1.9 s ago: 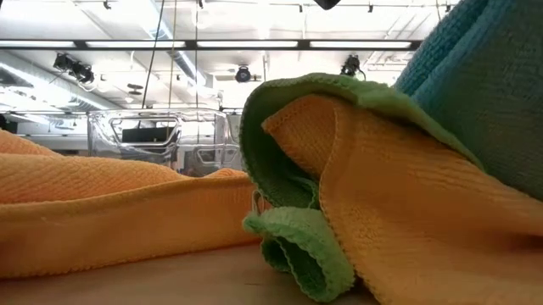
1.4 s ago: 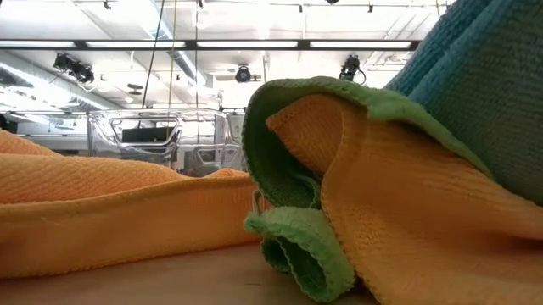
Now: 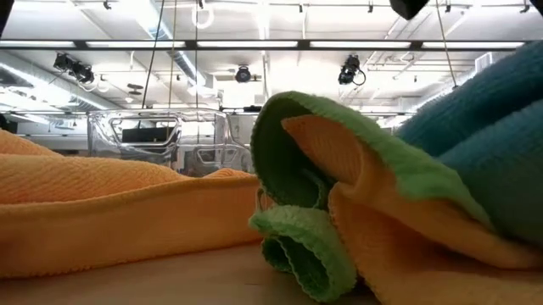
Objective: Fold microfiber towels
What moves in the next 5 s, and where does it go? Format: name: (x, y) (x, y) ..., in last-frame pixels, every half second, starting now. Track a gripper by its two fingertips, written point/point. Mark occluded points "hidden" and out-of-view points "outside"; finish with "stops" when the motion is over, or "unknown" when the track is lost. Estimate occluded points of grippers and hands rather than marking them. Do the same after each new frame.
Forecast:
blue microfiber towel: (490, 140) (496, 140) (502, 140) (506, 137) (508, 130) (509, 128) (508, 130) (503, 126) (501, 125) (492, 105) (477, 69)

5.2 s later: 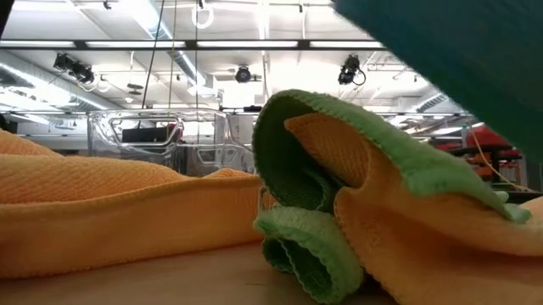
blue microfiber towel: (471, 55) (439, 68) (375, 75) (321, 72) (312, 75) (356, 76) (373, 80) (414, 86) (441, 89) (450, 85) (445, 89)
green microfiber towel: (344, 188) (344, 186) (344, 185) (344, 185) (344, 185) (344, 185) (347, 182) (355, 180) (356, 180) stops
robot's left gripper: outside outside outside (321, 23)/(321, 20) (322, 32)/(322, 30) (343, 30)/(340, 27) (372, 15)/(368, 11) (441, 38)/(437, 34) (459, 64)/(455, 59) (473, 58)/(471, 50) (459, 72)/(464, 56)
robot's right gripper: outside outside outside outside outside/(438, 2) outside/(439, 1) outside/(442, 0) (494, 1)/(478, 34) (510, 25)/(487, 61) (482, 77)/(463, 105) (501, 95)/(478, 123)

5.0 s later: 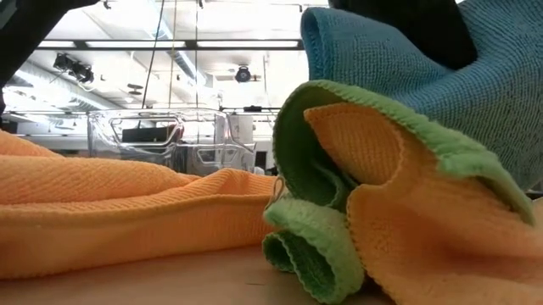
blue microfiber towel: (445, 89) (445, 96) (446, 104) (451, 119) (455, 138) (460, 148) (464, 152) (465, 152) (468, 152) (471, 155) (471, 169)
robot's left gripper: (459, 72)/(464, 56) (436, 60)/(440, 46) (441, 79)/(442, 69) (442, 113)/(442, 109) (434, 125)/(433, 120) (439, 145)/(438, 139) (440, 159)/(441, 145) (430, 138)/(435, 114) (442, 55)/(442, 19) (453, 144)/(463, 134) (454, 110)/(470, 91)
robot's right gripper: (501, 95)/(478, 123) (504, 106)/(487, 132) (506, 138)/(487, 152) (513, 120)/(498, 134) (505, 102)/(493, 120) (536, 85)/(517, 108) (524, 73)/(507, 98) (521, 73)/(505, 98) (516, 79)/(501, 101) (510, 77)/(498, 100) (527, 70)/(511, 95)

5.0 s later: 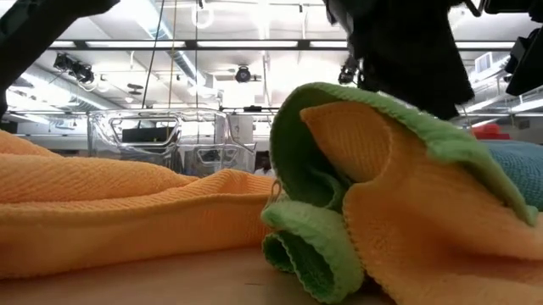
blue microfiber towel: (471, 169) (471, 169) (471, 169) (465, 171) (454, 171) (450, 169) (441, 140) (440, 134) (438, 128) (437, 123) (437, 137)
green microfiber towel: (358, 180) (358, 180) (358, 180) (353, 193) (346, 208) (352, 205) (352, 186) (356, 186) (361, 185) (365, 185) (365, 190)
robot's left gripper: (454, 110)/(470, 91) (455, 88)/(491, 57) (442, 130)/(474, 156) (426, 163)/(440, 211) (419, 181)/(429, 230) (414, 188)/(418, 214) (426, 158)/(431, 167) (435, 130)/(444, 127) (433, 133)/(448, 127) (430, 137)/(451, 130) (450, 130)/(461, 142)
robot's right gripper: (527, 70)/(511, 95) (511, 71)/(496, 94) (497, 70)/(487, 92) (496, 68)/(487, 91) (497, 68)/(487, 91) (496, 68)/(488, 91) (497, 69)/(488, 92) (502, 76)/(491, 98) (506, 95)/(494, 114) stops

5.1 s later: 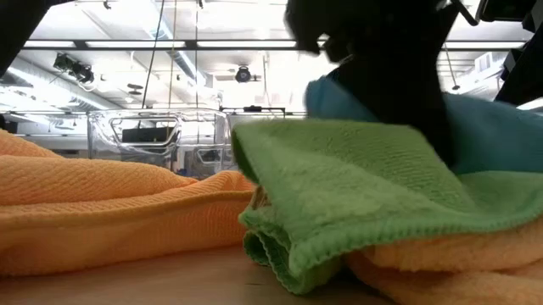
blue microfiber towel: (437, 140) (432, 119) (427, 97) (396, 74) (327, 48) (257, 22) (228, 49) (203, 105) (196, 143) (186, 152) (176, 160)
robot's left gripper: (438, 143)/(445, 158) (435, 150)/(436, 161) (432, 106)/(434, 104) outside outside (248, 0)/outside (227, 46)/(226, 43) (211, 96)/(210, 94) (212, 145)/(211, 145) (196, 158)/(194, 157) (193, 171)/(193, 169)
robot's right gripper: (506, 92)/(493, 112) (505, 92)/(493, 112) (505, 92)/(493, 112) (506, 94)/(493, 113) (505, 94)/(494, 114) (497, 93)/(487, 112) (490, 87)/(483, 108) (490, 87)/(483, 108) (489, 86)/(485, 109) stops

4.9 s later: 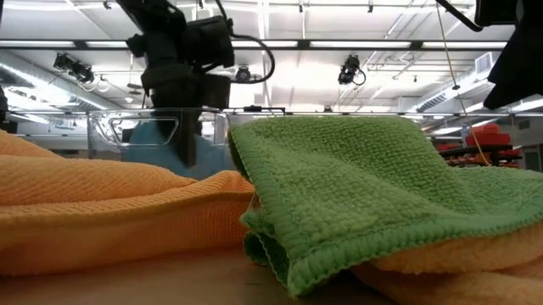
blue microfiber towel: (178, 158) (168, 164) (166, 164) (171, 154) (172, 152) (171, 154) (169, 156) (165, 157) (162, 158) (162, 155) (171, 144)
clear plastic bin: (159, 152) (159, 152) (159, 152) (170, 152) (175, 152) (175, 152) (174, 151) (168, 149) (162, 146) (158, 144) (163, 144)
robot's left gripper: (191, 168)/(191, 166) (178, 187)/(178, 184) (180, 184)/(181, 180) (194, 172)/(196, 158) (198, 149)/(198, 130) (193, 150)/(197, 135) (182, 161)/(185, 150) (180, 185)/(185, 177) (177, 193)/(178, 185) (179, 184)/(178, 178) (202, 133)/(200, 131)
robot's right gripper: (490, 84)/(487, 108) (494, 83)/(490, 107) (498, 83)/(493, 108) (498, 83)/(492, 108) (498, 83)/(492, 108) (488, 80)/(483, 105) (484, 81)/(479, 105) stops

